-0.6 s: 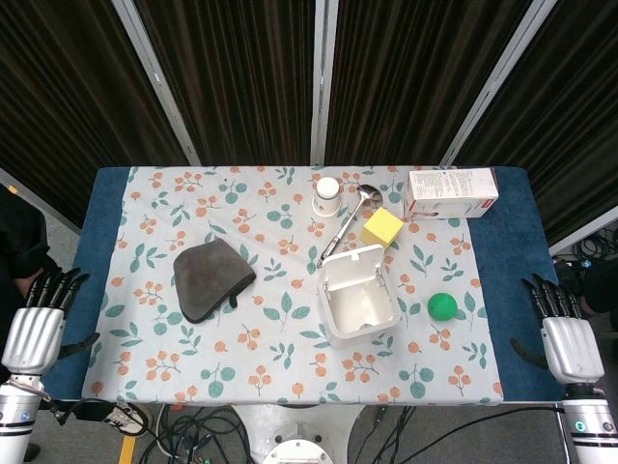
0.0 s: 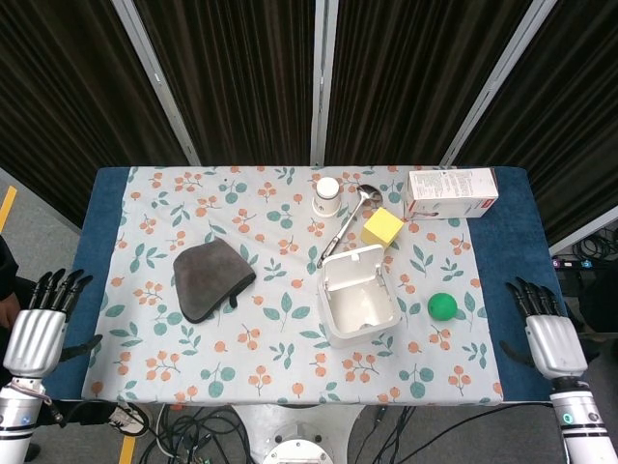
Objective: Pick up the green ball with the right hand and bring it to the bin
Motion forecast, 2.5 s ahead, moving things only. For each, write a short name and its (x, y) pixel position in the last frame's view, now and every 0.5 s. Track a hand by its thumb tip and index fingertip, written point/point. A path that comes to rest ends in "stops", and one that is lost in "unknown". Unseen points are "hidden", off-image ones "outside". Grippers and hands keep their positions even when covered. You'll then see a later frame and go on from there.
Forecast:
green ball: (442, 306) (442, 306) (442, 307) (447, 305) (456, 292) (411, 301)
right robot hand: (501, 342)/(506, 283) (464, 331)/(458, 276) (447, 325)/(439, 277) (446, 321)/(439, 289) (453, 310)/(448, 276) (412, 319)/(401, 286)

